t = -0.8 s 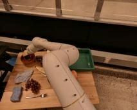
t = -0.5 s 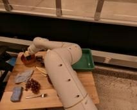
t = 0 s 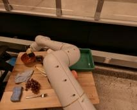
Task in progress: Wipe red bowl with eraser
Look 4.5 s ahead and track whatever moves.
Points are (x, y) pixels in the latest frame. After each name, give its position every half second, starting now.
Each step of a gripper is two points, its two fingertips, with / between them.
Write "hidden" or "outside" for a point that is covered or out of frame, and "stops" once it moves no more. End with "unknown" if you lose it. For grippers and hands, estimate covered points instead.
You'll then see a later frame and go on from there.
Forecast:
black eraser: (31, 55) (27, 55) (31, 55) (32, 55) (30, 55) (31, 55) (31, 56) (29, 56) (28, 57) (31, 56)
robot's right gripper: (31, 51)/(32, 51) (28, 52)/(28, 51) (31, 53)/(31, 53) (32, 51)/(33, 51) (31, 51)/(31, 51) (31, 52)/(31, 52) (31, 52)/(32, 52) (29, 52)/(30, 52) (28, 54)/(28, 54) (31, 52)/(31, 52)

